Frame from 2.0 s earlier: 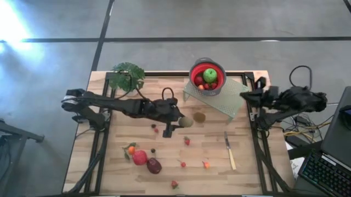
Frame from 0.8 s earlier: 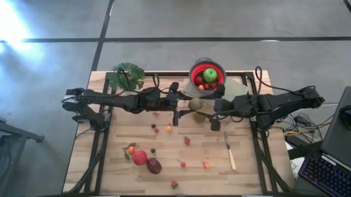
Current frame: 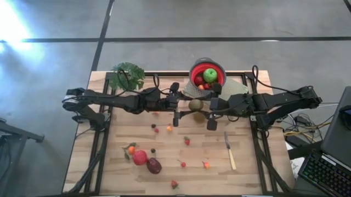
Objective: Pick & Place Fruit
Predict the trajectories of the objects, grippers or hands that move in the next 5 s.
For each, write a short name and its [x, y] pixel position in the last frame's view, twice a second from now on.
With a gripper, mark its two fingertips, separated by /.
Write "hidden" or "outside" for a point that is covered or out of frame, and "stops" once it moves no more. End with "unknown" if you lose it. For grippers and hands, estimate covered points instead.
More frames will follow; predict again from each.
brown kiwi: [196, 105] [205, 98] [208, 82] [205, 74] [200, 70] [199, 69] [201, 70] stops
robot's left gripper: [195, 99]/[196, 110] [189, 92]/[192, 105] [187, 91]/[190, 105] [187, 92]/[191, 105] [188, 97]/[190, 110] [188, 98]/[189, 111] [188, 98]/[190, 111] [187, 99]/[189, 112] [173, 108]/[172, 122] [158, 127]/[156, 141] [149, 137]/[149, 150]
robot's right gripper: [194, 109]/[195, 100] [201, 102]/[203, 93] [205, 82]/[207, 76] [200, 75]/[203, 69] [197, 71]/[200, 65] [194, 72]/[197, 66] [196, 72]/[201, 66] [197, 71]/[202, 63] [199, 79]/[202, 71] [196, 94]/[197, 88] [197, 92]/[197, 88]

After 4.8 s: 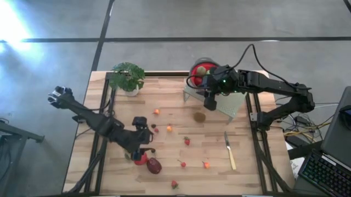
robot's left gripper: [153, 134]/[152, 148] [149, 137]/[150, 150] [149, 135]/[149, 151] [149, 134]/[148, 151] [149, 133]/[149, 150] [149, 133]/[149, 150] [148, 135]/[147, 151] [142, 145]/[136, 160] [144, 148]/[132, 159] [146, 150]/[133, 158] [146, 151]/[133, 158]
robot's right gripper: [196, 93]/[197, 87] [196, 91]/[197, 88] [196, 91]/[197, 88] [196, 91]/[197, 88] [196, 91]/[197, 88] [196, 90]/[197, 88] [196, 91]/[197, 88] [196, 90]/[198, 85] [196, 87]/[198, 82] stops

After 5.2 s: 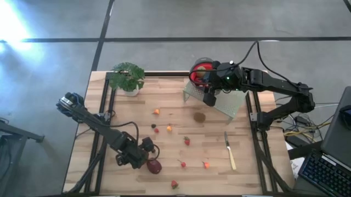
red pomegranate: [140, 158] [140, 157] [141, 157] [141, 156] [141, 152] [149, 143] [162, 128] [166, 117] [169, 112] [170, 111] [174, 108]
robot's left gripper: [147, 152]/[133, 159] [147, 154]/[134, 161] [148, 153]/[135, 161] [147, 155]/[135, 162] [144, 150]/[134, 158] [153, 136]/[146, 148] [164, 117]/[163, 131] [167, 107]/[167, 121] [169, 103]/[170, 118] [170, 103]/[171, 117] [170, 100]/[172, 114]
robot's right gripper: [196, 87]/[198, 80] [196, 86]/[198, 81] [196, 85]/[197, 82] [196, 84]/[196, 82] [196, 84]/[197, 81] [196, 86]/[197, 82] [199, 102]/[198, 94] [199, 99]/[198, 86] [198, 98]/[195, 84] [194, 97]/[193, 83] [194, 100]/[192, 83]

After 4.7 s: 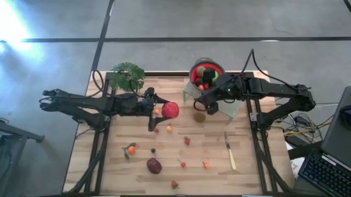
red pomegranate: [171, 111] [176, 106] [182, 102] [189, 99] [194, 99] [196, 100] [196, 100] [197, 99] [201, 87] [206, 73] [206, 73]
robot's left gripper: [170, 102]/[171, 116] [171, 97]/[173, 111] [182, 95]/[182, 105] [190, 92]/[188, 102] [198, 92]/[195, 102] [197, 92]/[194, 102] [197, 92]/[194, 102] [198, 90]/[194, 102] [194, 85]/[193, 97] [191, 86]/[189, 98] [190, 92]/[189, 103]
robot's right gripper: [194, 99]/[192, 83] [193, 100]/[193, 83] [193, 106]/[192, 89] [192, 106]/[191, 89] [192, 107]/[191, 89] [192, 106]/[191, 90] [192, 106]/[191, 90] [192, 105]/[191, 89] [196, 95]/[199, 79] [202, 73]/[209, 59] [202, 79]/[207, 66]

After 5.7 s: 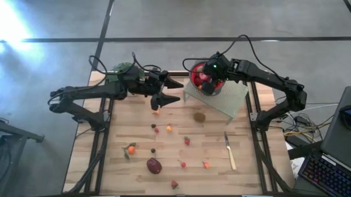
red pomegranate: [206, 74] [206, 82] stops
yellow-orange cherry: [157, 112] [157, 112] [157, 112] [157, 112] [157, 112] [157, 112] [157, 112] [157, 112] [157, 111] [157, 111] [172, 91]
robot's left gripper: [183, 86]/[180, 98] [182, 86]/[179, 98] [178, 88]/[175, 102] [161, 99]/[160, 114] [153, 99]/[152, 113] [156, 101]/[156, 114] [155, 105]/[156, 117] [156, 109]/[157, 119] [157, 110]/[157, 117] [157, 110]/[158, 114] [173, 89]/[174, 93]
robot's right gripper: [201, 81]/[207, 70] [200, 85]/[206, 73] [202, 81]/[209, 68] [203, 92]/[208, 77] [203, 106]/[208, 91] [205, 108]/[210, 93] [206, 108]/[210, 93] [206, 108]/[211, 93] [206, 108]/[211, 93] [207, 108]/[212, 93] [216, 91]/[225, 78]

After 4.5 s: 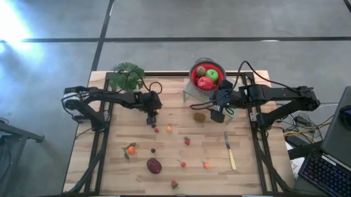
yellow-orange cherry: [157, 111] [172, 91] [184, 78] [192, 76] [196, 76] [195, 78] [195, 81] stops
robot's left gripper: [157, 110]/[158, 114] [173, 89]/[174, 93] [189, 72]/[190, 77] [196, 72]/[197, 76] [196, 72]/[196, 77] [193, 68]/[195, 79] [173, 79]/[173, 92] [154, 102]/[152, 114] [143, 129]/[139, 141] [133, 138]/[129, 150] [132, 143]/[129, 154]
robot's right gripper: [207, 108]/[212, 93] [216, 91]/[225, 78] [221, 87]/[231, 74] stops

